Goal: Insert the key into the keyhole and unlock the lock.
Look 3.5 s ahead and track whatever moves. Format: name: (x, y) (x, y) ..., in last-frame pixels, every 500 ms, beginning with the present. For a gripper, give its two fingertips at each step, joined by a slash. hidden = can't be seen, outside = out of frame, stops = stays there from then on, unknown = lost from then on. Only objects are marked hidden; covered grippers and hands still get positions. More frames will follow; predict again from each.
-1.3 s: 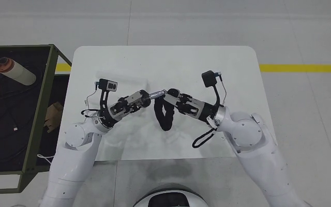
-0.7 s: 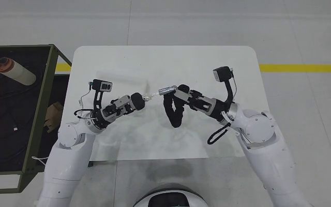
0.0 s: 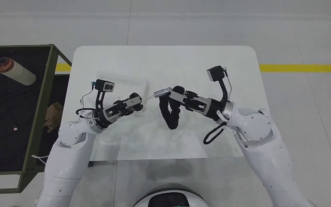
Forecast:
small silver key: (147, 99) (146, 101) (149, 107) (151, 108) (149, 105) (150, 105) (152, 105) (160, 98)
robot's left gripper: (142, 98)/(142, 98) (144, 99)/(143, 99) (150, 110)/(150, 110) (152, 111)/(152, 111) (150, 106)/(150, 106) (151, 105)/(152, 106) (154, 104)/(155, 104) (122, 86)/(133, 104)
robot's right gripper: (169, 94)/(169, 94) (166, 97)/(166, 97) (165, 97)/(165, 97) (165, 96)/(166, 96) (164, 97)/(164, 96) (164, 97)/(164, 97) (167, 95)/(167, 95) (178, 89)/(178, 89)

